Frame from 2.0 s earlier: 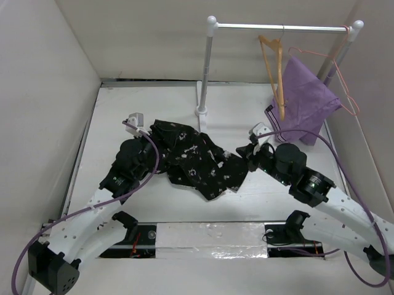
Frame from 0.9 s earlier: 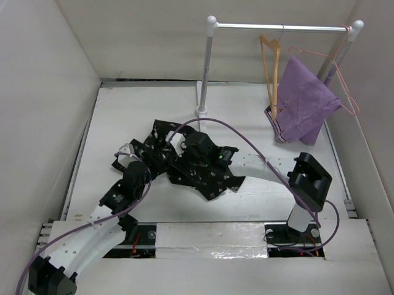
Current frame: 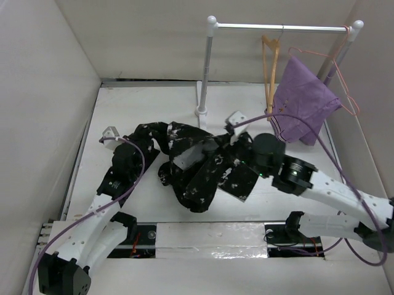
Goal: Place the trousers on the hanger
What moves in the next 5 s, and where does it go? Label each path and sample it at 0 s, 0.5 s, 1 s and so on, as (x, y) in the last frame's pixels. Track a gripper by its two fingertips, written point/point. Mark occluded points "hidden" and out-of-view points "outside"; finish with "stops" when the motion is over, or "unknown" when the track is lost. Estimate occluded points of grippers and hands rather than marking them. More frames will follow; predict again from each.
black and white patterned trousers: (192, 163) (196, 167) (196, 168) (196, 168) (194, 167) (192, 166) (168, 161) (212, 154) (225, 152) (225, 152) (186, 144)
robot's left gripper: (142, 141)/(144, 139) (148, 137)/(149, 136) (147, 141)/(149, 139) (148, 141)/(150, 140) (147, 141)/(149, 140) (144, 136)/(146, 135) (92, 97)/(93, 95) (157, 113)/(169, 106) (180, 168)/(186, 167) (195, 176)/(204, 174) (161, 136)/(163, 135)
robot's right gripper: (215, 136)/(215, 136) (229, 173)/(244, 162) (191, 172)/(205, 159) (181, 165)/(195, 155) (186, 163)/(194, 158) (191, 152)/(191, 152) (179, 144)/(179, 144) (256, 125)/(256, 125) (255, 115)/(255, 115) (253, 116)/(253, 116) (244, 119)/(244, 119)

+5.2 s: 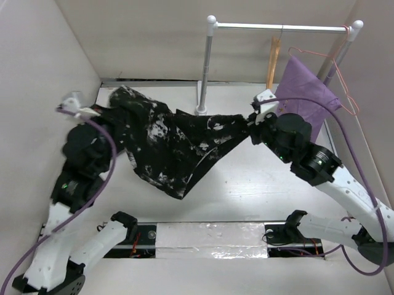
black and white patterned trousers: (171, 141) (195, 156) (208, 159) stops
robot's left gripper: (123, 106)/(125, 105) (163, 145)/(174, 144) (163, 151)/(177, 148) (135, 152)/(144, 144) (125, 174)/(133, 162) (127, 149)/(129, 147) (137, 150)/(140, 148) (175, 155)/(185, 152) (133, 162)/(143, 150) (174, 159)/(179, 155) (149, 149)/(167, 138)
robot's right gripper: (245, 119)/(245, 119) (279, 132)/(279, 132) (272, 128)/(289, 127) (199, 182)/(201, 179) (197, 175)/(200, 172) (201, 172)/(204, 168) (204, 170)/(204, 170) (199, 166)/(199, 165) (200, 166)/(200, 166) (196, 167)/(196, 167) (200, 165)/(202, 162)

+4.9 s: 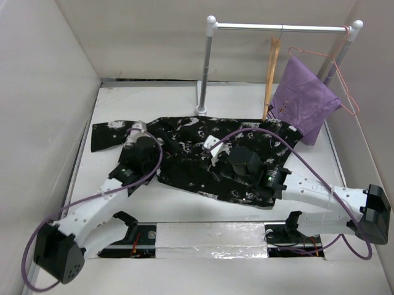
black and white patterned trousers: (208, 156) (208, 156) (207, 156) (207, 156) (207, 155) (208, 155) (208, 156) (207, 156) (204, 158) (192, 165) (192, 165)
robot's left gripper: (158, 153)/(177, 142) (148, 148)/(164, 142) (113, 159)/(127, 140) (106, 174)/(118, 157) (113, 165)/(114, 163) (110, 135)/(112, 134) (136, 162)/(152, 156) (115, 133)/(129, 121) (133, 162)/(139, 155) (105, 164)/(113, 145) (110, 153)/(117, 139)
robot's right gripper: (200, 164)/(202, 162) (201, 162)/(201, 162) (204, 162)/(204, 162) stops

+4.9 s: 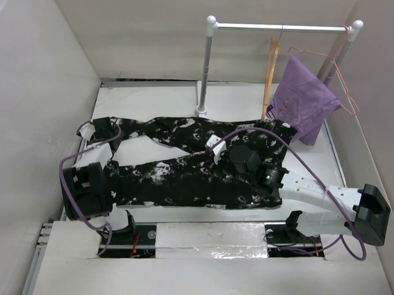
robot's left gripper: (111, 151)/(118, 138) (106, 154)/(112, 138) (110, 141)/(111, 140) (103, 123)/(104, 121) (101, 115)/(102, 113) (100, 114)/(105, 108) (128, 108)/(139, 99) (200, 145)/(202, 145) (213, 155)/(216, 156) (210, 155)/(215, 156) (214, 159)/(220, 161)
robot's right gripper: (206, 162)/(206, 162) (205, 163)/(206, 161) (204, 164)/(205, 162) (204, 164)/(205, 162) (209, 156)/(211, 154) (222, 150)/(222, 150) (243, 140)/(249, 138) (279, 124)/(280, 124) (295, 117)/(295, 117) (302, 113)/(306, 114) (282, 128)/(293, 133)

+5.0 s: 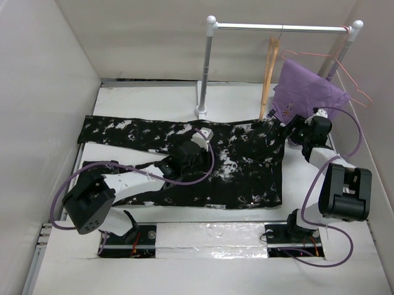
robot's left gripper: (214, 159)/(220, 161) (217, 162)/(223, 165) (214, 160)/(220, 162) (211, 157)/(218, 159) (207, 153)/(214, 155) (201, 153)/(212, 155) (172, 140)/(188, 137) (176, 136)/(181, 135) (169, 140)/(170, 139) (162, 135)/(168, 132) (163, 129)/(166, 128)
robot's right gripper: (282, 128)/(293, 133) (270, 128)/(279, 134) (272, 129)/(272, 129) (267, 116)/(277, 118) (272, 122)/(274, 123) (266, 116)/(278, 118) (274, 141)/(288, 147) (278, 141)/(278, 141) (283, 136)/(283, 136) (288, 130)/(291, 131) (252, 126)/(252, 126)

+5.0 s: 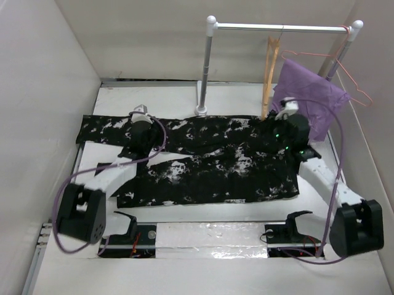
black and white patterned trousers: (195, 160) (195, 160) (195, 158) (197, 154) (198, 152) (197, 154) (197, 154) (197, 154) (197, 154) (196, 154) (190, 155)
robot's left gripper: (163, 130)/(167, 128) (150, 124)/(153, 122) (147, 130)/(152, 127) (140, 145)/(145, 141) (126, 173)/(130, 162) (128, 189)/(130, 174) (117, 185)/(116, 170) (101, 184)/(103, 169) (104, 171)/(105, 169) (89, 156)/(89, 154) (63, 140)/(64, 138)
robot's right gripper: (257, 123)/(259, 123) (173, 194)/(178, 183) (151, 199)/(155, 191) (161, 164)/(161, 164) (162, 162)/(163, 161) (166, 171)/(173, 161) (174, 170)/(179, 157) (176, 170)/(181, 158) (178, 169)/(182, 158) (179, 167)/(184, 155) (207, 156)/(207, 156)

